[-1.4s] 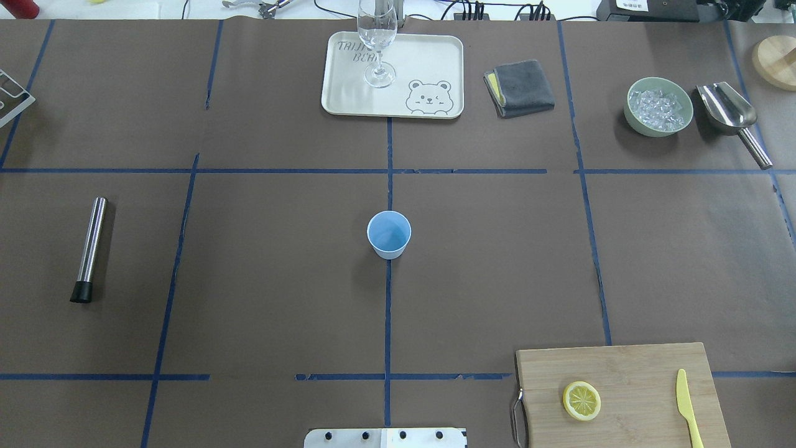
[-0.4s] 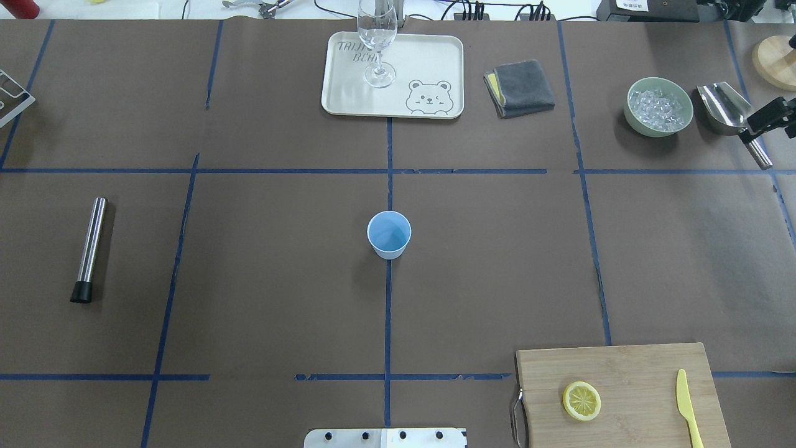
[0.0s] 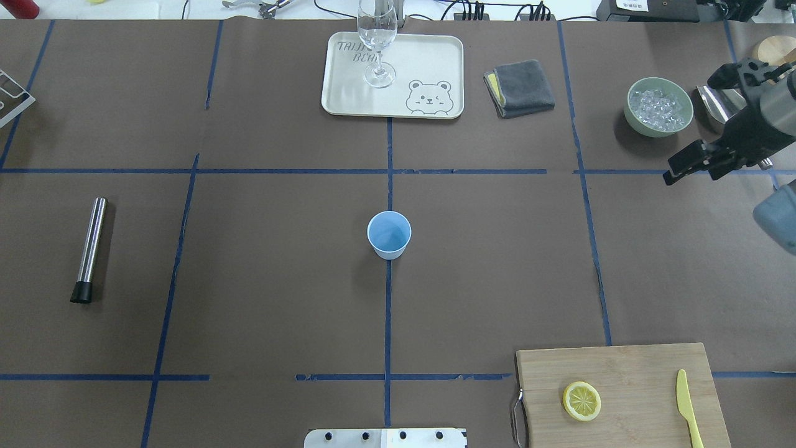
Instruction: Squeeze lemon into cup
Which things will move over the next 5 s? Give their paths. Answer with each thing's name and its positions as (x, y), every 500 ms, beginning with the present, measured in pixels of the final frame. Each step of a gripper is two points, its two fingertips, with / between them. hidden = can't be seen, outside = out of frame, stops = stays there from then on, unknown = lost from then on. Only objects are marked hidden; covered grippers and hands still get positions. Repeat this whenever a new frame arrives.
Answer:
lemon slice: (581, 399) (581, 399) (581, 399) (581, 399) (581, 399) (581, 399) (581, 399) (581, 399) (581, 397) (582, 389) (567, 359)
robot's right gripper: (666, 183)/(709, 178) (599, 275)/(647, 269) (570, 370)/(622, 358) (547, 399)/(599, 390) (550, 397)/(602, 389) (555, 402)/(606, 395) (558, 402)/(606, 399) (564, 401)/(600, 399) (567, 398)/(594, 397) (569, 392)/(591, 392) (555, 369)/(578, 369)

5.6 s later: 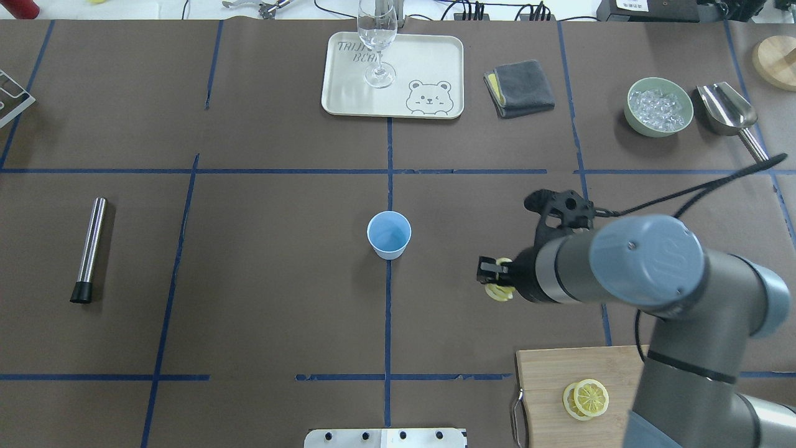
lemon slice: (501, 280) (423, 229) (391, 220) (387, 226) (388, 230) (390, 237) stops
robot's left gripper: outside outside outside outside outside outside outside outside/(35, 172) (60, 189)/(103, 194) (76, 204)/(118, 210) (93, 210)/(118, 214)
robot's right gripper: (488, 281)/(510, 286) (405, 220)/(427, 228) (378, 210)/(401, 219) (376, 220)/(401, 229) (374, 224)/(403, 234) (374, 222)/(408, 235) (374, 219)/(414, 234) (424, 205)/(473, 221) (477, 196)/(526, 208) stops

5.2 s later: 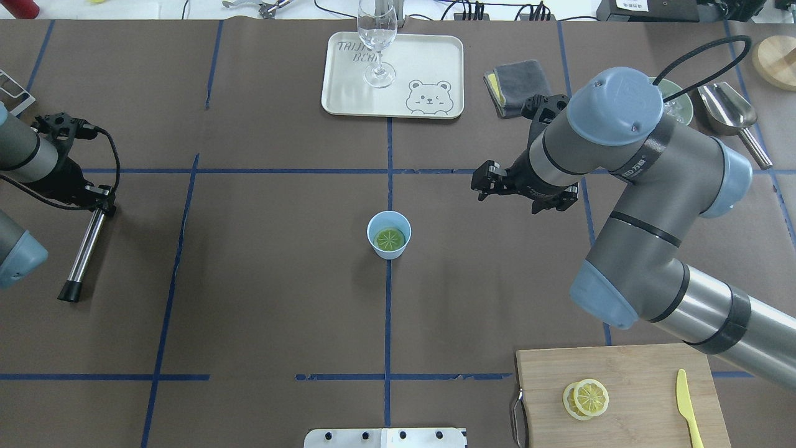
steel muddler with black tip: (86, 249) (152, 228) (231, 209) (331, 189) (382, 171) (391, 170) (394, 181) (396, 194) (397, 205) stops
robot's left gripper: (102, 210)/(115, 212) (143, 181)/(155, 183) (262, 167)/(274, 173) (358, 142)/(369, 152) (390, 118)/(404, 128) (397, 123)/(411, 134) (399, 136)/(413, 146) (402, 152)/(415, 162) (403, 169)/(416, 179) (404, 175)/(416, 186) (404, 177)/(416, 187)
robot's right gripper: (483, 197)/(531, 209) (482, 194)/(530, 206) (508, 174)/(556, 188) (549, 150)/(597, 166) (571, 146)/(619, 162) (581, 150)/(628, 167) stops

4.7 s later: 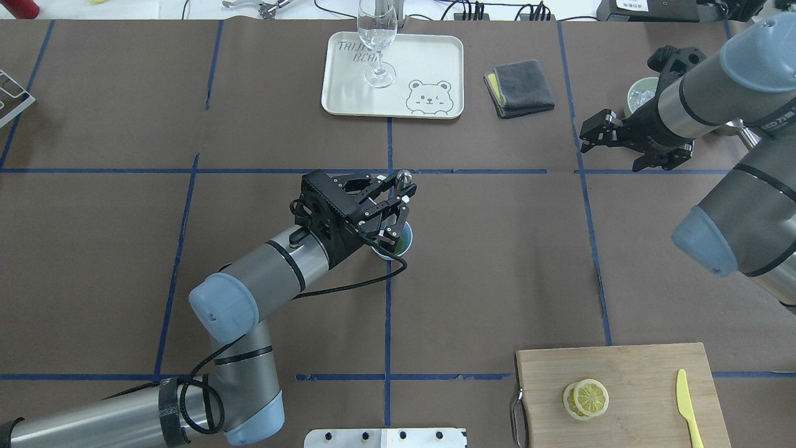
steel muddler with black tip: (398, 210) (400, 204) (402, 162) (349, 117) (250, 110) (153, 140) (92, 189) (60, 221) (64, 223) (70, 223) (80, 217)
robot's left gripper: (404, 177)/(416, 187) (406, 174)/(419, 185) (405, 116)/(419, 128) (355, 62)/(370, 72) (260, 63)/(273, 73) (159, 83)/(170, 89) (84, 162)/(95, 164) (60, 172)/(73, 172) (79, 181)/(93, 183) (83, 183)/(97, 186) (91, 181)/(104, 183)

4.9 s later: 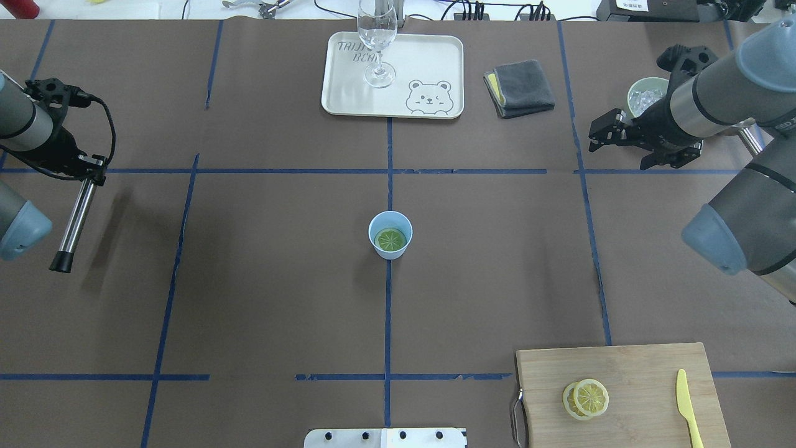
steel muddler with black tip: (78, 217) (86, 218) (89, 222) (92, 226) stops
robot's left gripper: (90, 180)/(103, 183) (93, 183)/(107, 184) (92, 185)/(106, 186) (90, 189)/(107, 190) (78, 173)/(123, 177) (55, 151)/(102, 158) outside outside outside outside outside
robot's right gripper: (593, 148)/(640, 164) (593, 149)/(640, 165) (594, 149)/(641, 165) (596, 151)/(643, 167) (597, 146)/(644, 163) (663, 141)/(713, 152) (772, 137)/outside outside outside stops

